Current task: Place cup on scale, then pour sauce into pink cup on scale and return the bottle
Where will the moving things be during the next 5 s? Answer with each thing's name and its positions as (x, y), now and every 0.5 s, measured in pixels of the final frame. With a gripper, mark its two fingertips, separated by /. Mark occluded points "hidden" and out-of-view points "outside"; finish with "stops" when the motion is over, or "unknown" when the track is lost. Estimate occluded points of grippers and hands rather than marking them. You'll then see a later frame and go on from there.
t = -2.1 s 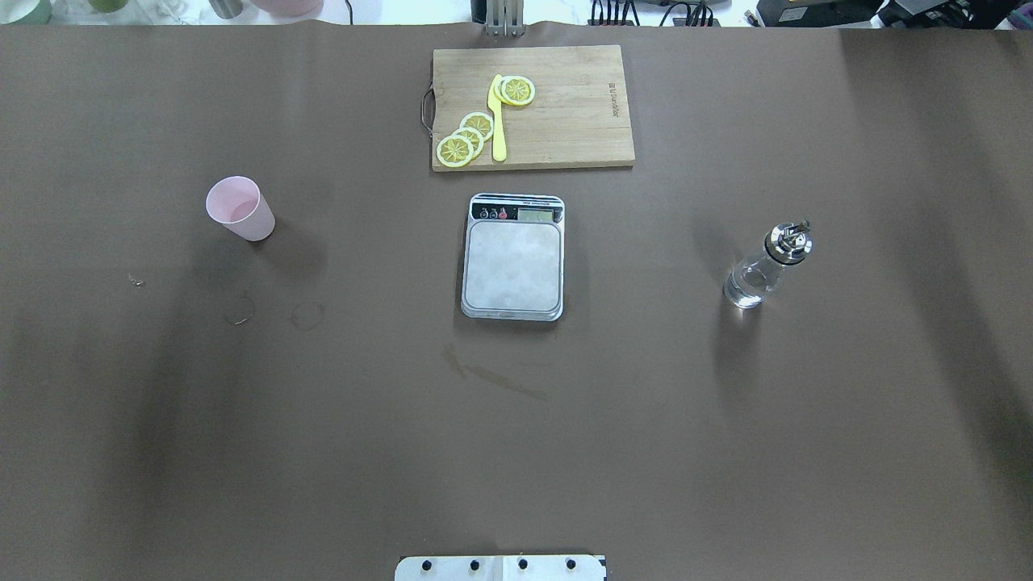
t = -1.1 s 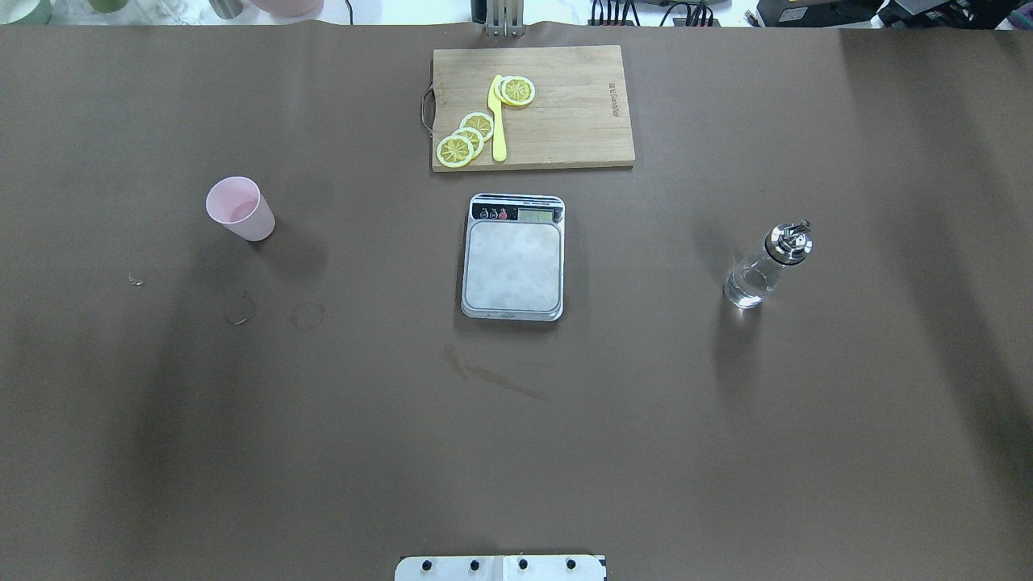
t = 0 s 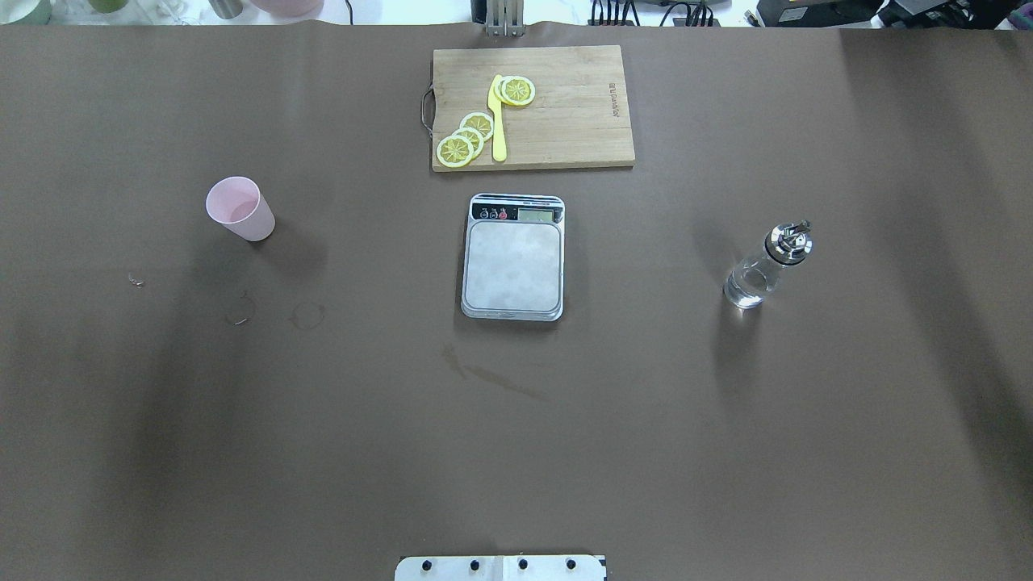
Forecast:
pink plastic cup: (240, 210) (240, 210) (240, 210) (240, 210) (240, 210) (240, 210) (249, 207) (264, 203) (376, 182) (494, 200) (517, 225)
robot's left gripper: outside outside outside (108, 136)/(179, 140) (160, 170)/(222, 168) (186, 191)/(240, 189) (205, 201)/(221, 201) (235, 195)/(236, 195) (354, 178)/(355, 177) (465, 200)/(467, 200) (489, 225)/(491, 225)
robot's right gripper: outside outside outside (1031, 146)/outside (1027, 132)/outside (1021, 126)/outside (1019, 124)/outside (1012, 119)/outside (987, 107)/outside (942, 97)/(1007, 85) (930, 93)/(995, 82)

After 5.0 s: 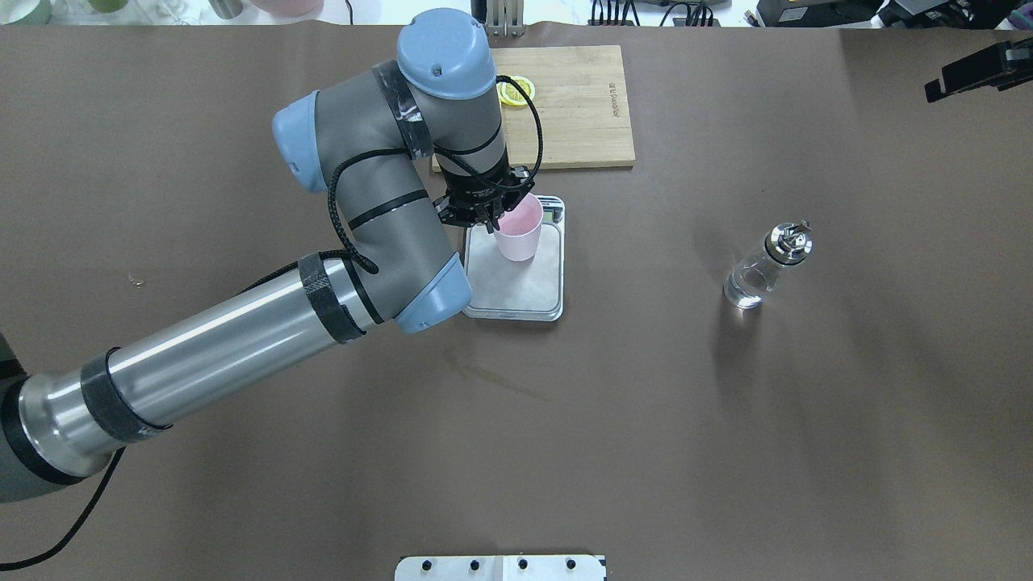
robot's left gripper: (489, 226)/(491, 225) (474, 228)/(500, 219) (415, 219)/(477, 197) (376, 218)/(439, 197) (369, 221)/(432, 200) (362, 225)/(425, 205) (354, 230)/(416, 211) (351, 233)/(413, 214) stops
robot's right gripper: (930, 93)/(995, 82) (924, 88)/(989, 75) (910, 104)/(977, 84) (905, 200)/(972, 169) (895, 248)/(960, 218) (839, 275)/(901, 248) (809, 301)/(866, 275) (785, 311)/(836, 287) (770, 306)/(821, 282) (751, 299)/(803, 273) (738, 298)/(788, 271)

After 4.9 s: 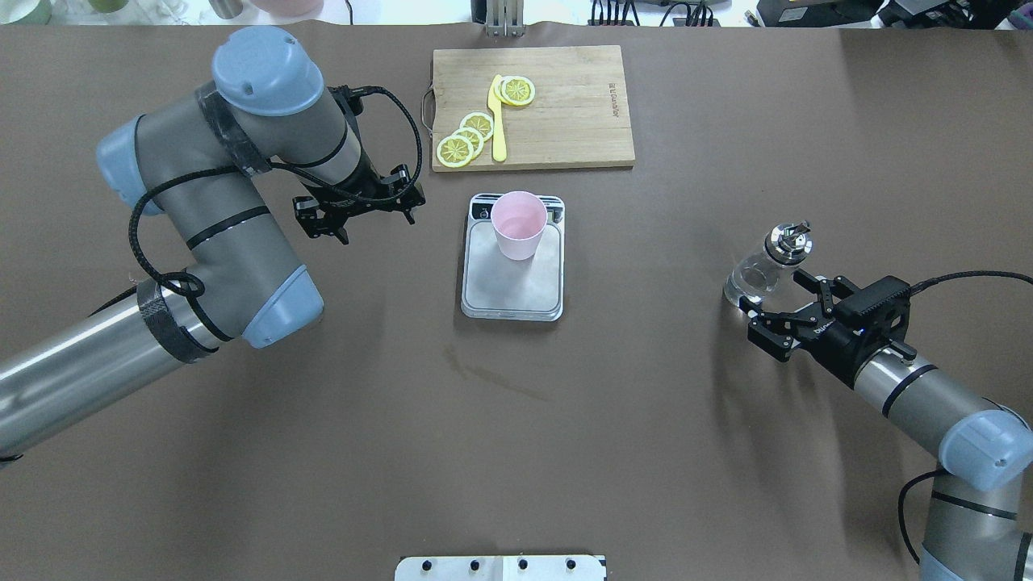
clear glass bottle with metal spout: (765, 268) (765, 268) (765, 268) (762, 265) (757, 262) (749, 254) (740, 220) (733, 201) (704, 193) (682, 189) (668, 188)
robot's left gripper: (348, 236)/(408, 219) (348, 236)/(408, 219) (348, 236)/(408, 219) (346, 234)/(406, 217) (346, 234)/(406, 217) (346, 234)/(406, 217) (342, 228)/(402, 213) (314, 197)/(375, 182) (229, 166)/(292, 158) (150, 152)/(215, 150) (133, 155)/(198, 155)
robot's right gripper: (740, 298)/(791, 272) (739, 294)/(789, 266) (741, 281)/(789, 256) (735, 273)/(781, 250) (739, 267)/(775, 248) (725, 252)/(761, 235) (714, 218)/(752, 201) (705, 206)/(746, 181) (690, 196)/(729, 166) (647, 203)/(679, 168) (633, 209)/(658, 173)

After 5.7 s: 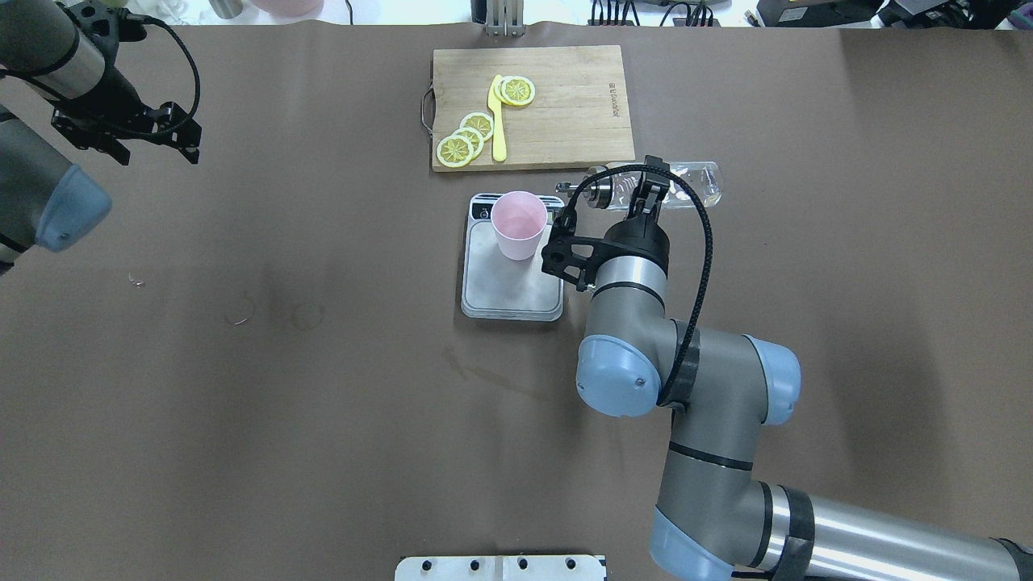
clear glass bottle with metal spout: (649, 186) (642, 177) (636, 169) (631, 168) (629, 175) (641, 184) (691, 180) (738, 189) (747, 192) (756, 182) (762, 181)
robot's right gripper: (635, 197)/(649, 160) (628, 191)/(632, 154) (628, 182)/(623, 145) (623, 178)/(618, 140) (615, 188)/(626, 150) (616, 196)/(648, 162) (672, 189)/(717, 163) (709, 191)/(752, 175) (718, 190)/(759, 178) (733, 179)/(774, 168) (738, 177)/(779, 168)

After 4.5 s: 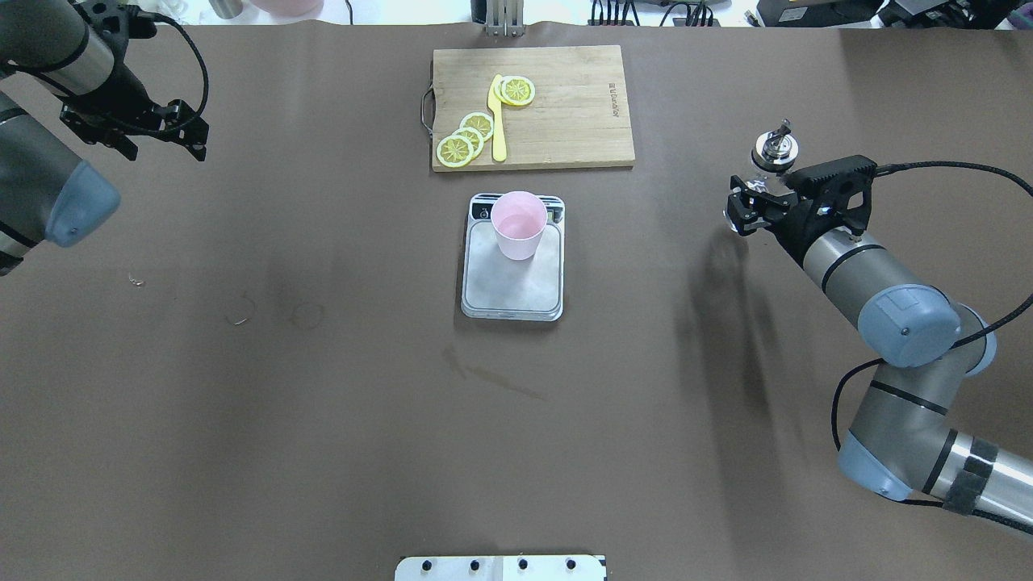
robot's left gripper: (137, 154)/(200, 155) (138, 153)/(202, 155) (139, 153)/(203, 155) (139, 154)/(203, 156) (140, 155)/(203, 157) (139, 157)/(202, 159) (139, 158)/(202, 160) (140, 160)/(203, 162) (143, 158)/(205, 161) (123, 161)/(185, 165) (29, 128)/(98, 131)
robot's right gripper: (732, 179)/(773, 169) (738, 176)/(779, 168) (739, 179)/(780, 171) (738, 181)/(779, 173) (736, 183)/(779, 174) (730, 185)/(788, 173) (763, 204)/(823, 190) (810, 220)/(872, 205) (884, 164)/(945, 155) (992, 113)/outside outside

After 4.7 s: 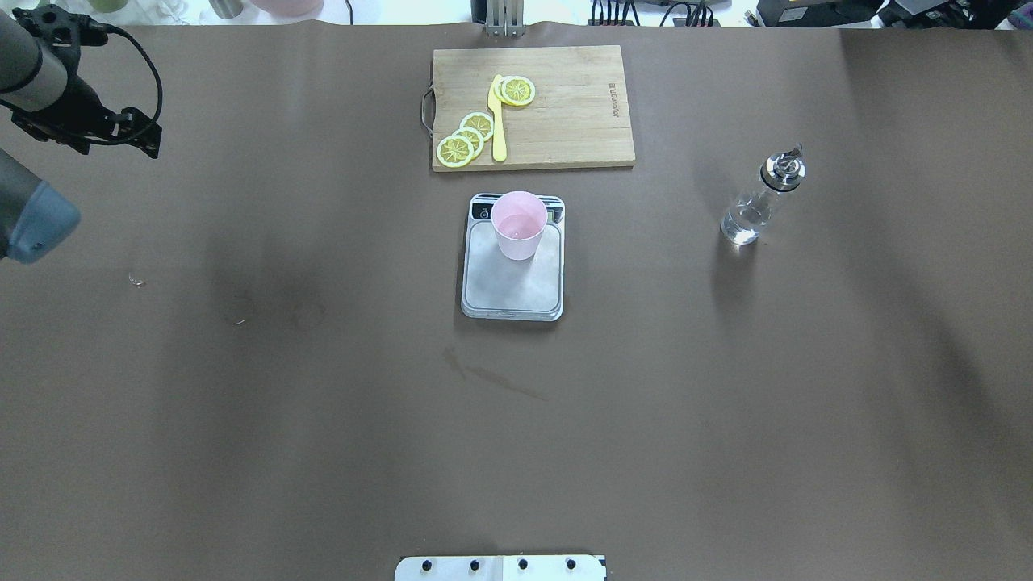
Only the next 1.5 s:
robot's left gripper: (85, 146)/(150, 150) outside/(29, 118) outside outside

